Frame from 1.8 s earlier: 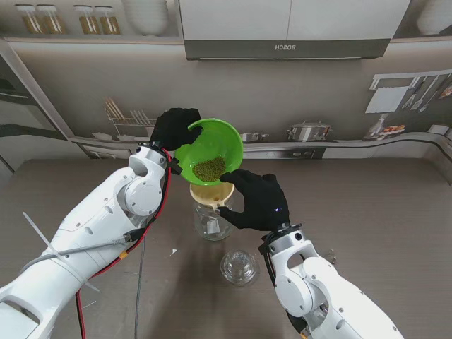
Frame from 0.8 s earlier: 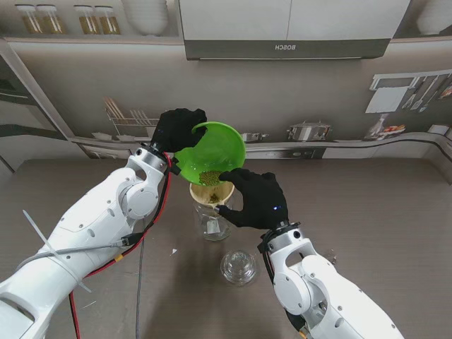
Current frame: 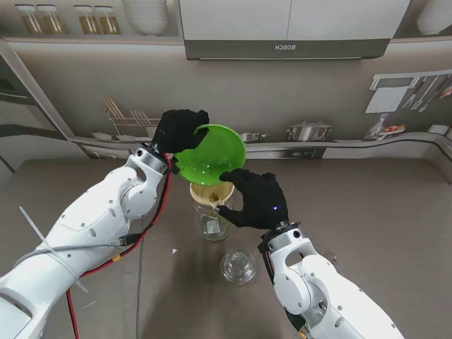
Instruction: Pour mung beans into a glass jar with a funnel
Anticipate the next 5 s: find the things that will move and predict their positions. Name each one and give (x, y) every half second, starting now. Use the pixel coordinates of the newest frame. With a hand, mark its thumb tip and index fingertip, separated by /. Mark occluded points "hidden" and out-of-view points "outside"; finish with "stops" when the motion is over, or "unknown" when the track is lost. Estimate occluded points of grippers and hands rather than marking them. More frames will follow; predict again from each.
green plastic bowl: (210, 155) (209, 155) (205, 155) (198, 152) (186, 153) (161, 162) (151, 185) (142, 206) (144, 215) (147, 220) (145, 222)
left hand: (207, 130)/(206, 119) (206, 130)/(206, 119) (200, 130)/(199, 119) (188, 129)/(184, 117) (172, 133)/(165, 120) (144, 148)/(133, 135) (135, 172)/(124, 160) (126, 195)/(115, 184) (127, 204)/(117, 193) (131, 212)/(121, 200) (129, 216)/(120, 204)
right hand: (216, 208)/(220, 177) (217, 209)/(221, 178) (218, 210)/(223, 180) (219, 210)/(223, 180) (222, 209)/(227, 179) (225, 209)/(230, 181) stops

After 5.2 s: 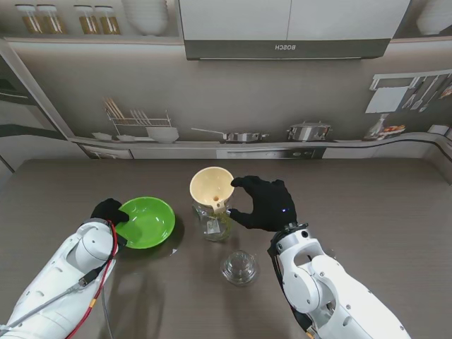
left hand: (128, 218)/(119, 206) (131, 216)/(120, 206) (135, 214)/(124, 205) (142, 193)/(133, 181) (152, 184)/(146, 166) (164, 193)/(160, 171) (167, 200)/(163, 177) (167, 203)/(163, 179) stops
right hand: (228, 211)/(232, 183) (228, 211)/(232, 183) (228, 211)/(232, 184) (228, 212)/(232, 184) (227, 211)/(231, 183) (224, 207)/(228, 180) (221, 194)/(226, 168) (219, 178)/(226, 158) (218, 180)/(224, 162) (220, 184)/(219, 165) (220, 178)/(215, 161)

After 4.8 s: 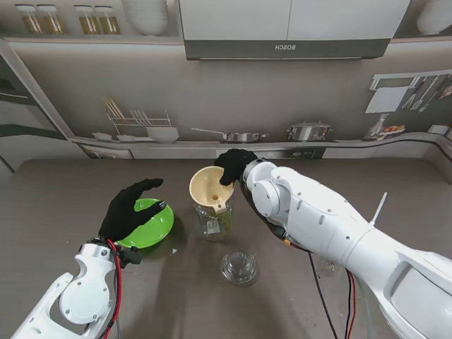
beige funnel: (211, 188) (212, 184) (224, 174) (262, 180) (281, 203) (279, 210) (275, 218) (274, 222) stops
right hand: (222, 182)/(216, 165) (218, 172)/(214, 156) (232, 162)/(230, 146) (270, 167)/(269, 153) (287, 191)/(284, 177) (285, 198)/(280, 184) (279, 206)/(277, 191) (275, 212)/(276, 197) (272, 209)/(277, 190) (267, 206)/(275, 180) (251, 224)/(256, 196)

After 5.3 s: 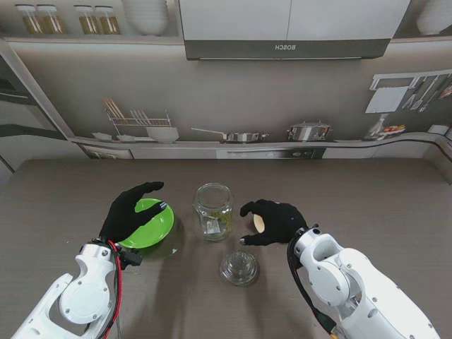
clear glass lid: (239, 268) (239, 268) (239, 268) (239, 268) (238, 267) (237, 266) (236, 265) (234, 265) (237, 263) (239, 256) (235, 227)
right hand: (242, 241)/(242, 213) (237, 255)/(233, 227) (234, 266)/(227, 238) (235, 271)/(225, 244) (237, 275)/(227, 249) (238, 275)/(228, 250) (237, 274)/(227, 248) (234, 275)/(226, 247) (236, 274)/(232, 246) (237, 267)/(235, 238) (233, 239)/(234, 209)

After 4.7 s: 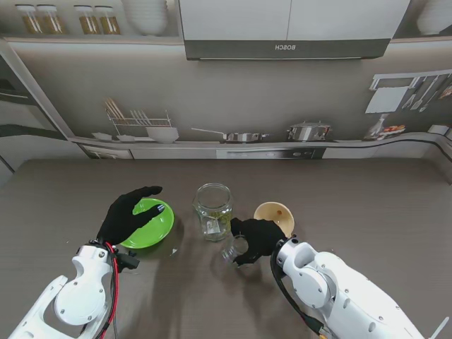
clear glass lid: (238, 251) (233, 214) (225, 198) (219, 191) (215, 193) stops
left hand: (163, 207)/(161, 189) (162, 207)/(160, 189) (161, 206)/(159, 189) (161, 206)/(159, 188) (160, 206)/(158, 188) (160, 207)/(158, 189) (160, 207)/(157, 190) (160, 208)/(158, 191) (162, 208)/(161, 191) (169, 209)/(167, 191) (172, 210)/(171, 192)
right hand: (236, 262)/(234, 232) (230, 226)/(233, 196) (219, 208)/(223, 178) (213, 200)/(216, 172) (209, 201)/(211, 174) (208, 202)/(207, 176) (208, 202)/(205, 176) (210, 203)/(203, 175) (210, 190)/(213, 162) (226, 195)/(233, 174) (240, 207)/(245, 186)

